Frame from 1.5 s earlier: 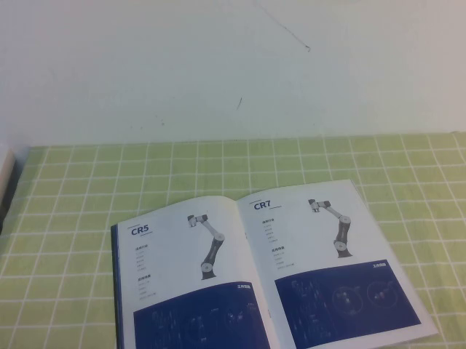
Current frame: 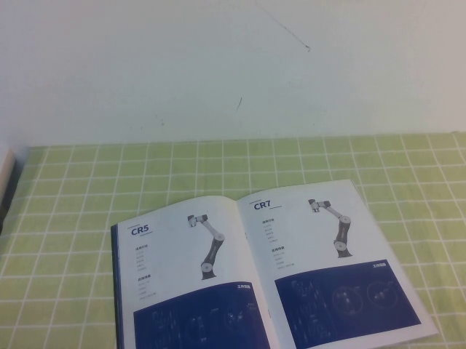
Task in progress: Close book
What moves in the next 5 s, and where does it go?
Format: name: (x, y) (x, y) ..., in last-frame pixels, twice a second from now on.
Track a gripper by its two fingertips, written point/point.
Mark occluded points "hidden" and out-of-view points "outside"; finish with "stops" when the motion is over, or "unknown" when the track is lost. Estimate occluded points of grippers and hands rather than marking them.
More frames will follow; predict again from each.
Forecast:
left gripper: outside outside outside outside (91, 284)/(90, 311) (106, 298)/(103, 316) (108, 284)/(96, 306) (133, 278)/(108, 307) (187, 266)/(160, 294) (219, 246)/(198, 267) (234, 221)/(223, 236)
right gripper: outside outside outside outside (453, 252)/(465, 270) (414, 268)/(436, 295) (395, 290)/(411, 307) (387, 298)/(400, 311) (387, 298)/(400, 311) (399, 279)/(409, 296) (418, 247)/(424, 272)

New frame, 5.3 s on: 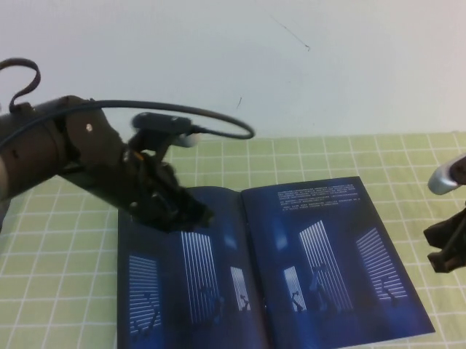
dark blue robot brochure book: (264, 272) (264, 272) (270, 270) (296, 262) (323, 253) (332, 261) stops
left gripper: (212, 214)/(204, 225) (180, 246)/(157, 261) (165, 267)/(133, 285) (220, 244)/(199, 261) (274, 221)/(264, 237) (256, 235)/(253, 253) (103, 206)/(113, 252) (28, 264)/(25, 290) outside outside outside
right gripper: (425, 234)/(430, 262) (413, 278)/(422, 298) (405, 309)/(418, 322) (416, 286)/(428, 302) (428, 263)/(438, 281) outside outside outside outside outside outside

